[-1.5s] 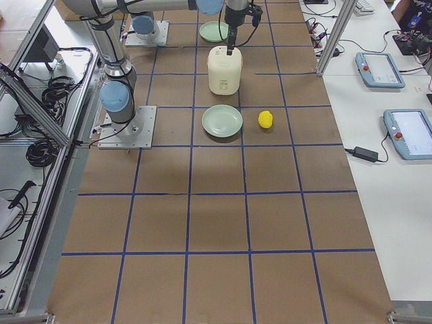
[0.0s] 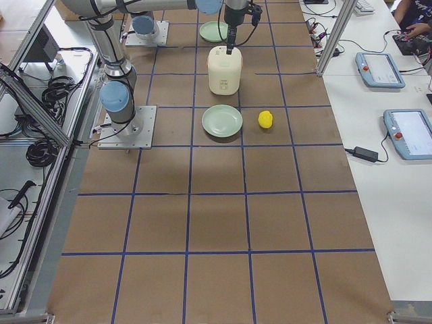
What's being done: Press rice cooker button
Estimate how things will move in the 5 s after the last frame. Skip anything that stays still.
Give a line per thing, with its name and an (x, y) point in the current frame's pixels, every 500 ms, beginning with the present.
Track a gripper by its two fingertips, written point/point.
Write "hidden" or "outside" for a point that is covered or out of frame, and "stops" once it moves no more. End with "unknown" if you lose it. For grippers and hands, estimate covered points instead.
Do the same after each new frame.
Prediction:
robot gripper: (228, 54)/(229, 54) (228, 52)/(229, 52) (227, 50)/(228, 50) (226, 51)/(228, 51) (226, 58)/(228, 58) (226, 62)/(228, 62) stops

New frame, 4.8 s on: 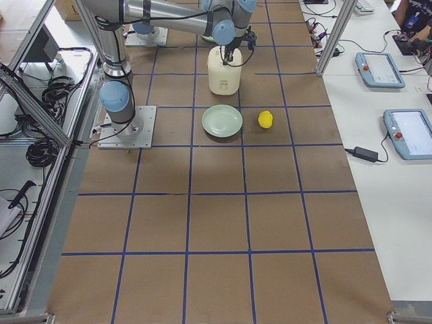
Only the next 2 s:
cream rice cooker with hinged lid: (225, 70) (225, 70) (225, 69) (225, 65) (225, 60)
robot gripper: (224, 65)/(226, 65) (224, 63)/(226, 63) (225, 62)/(227, 62) (231, 56)/(233, 56) (236, 51)/(238, 51)

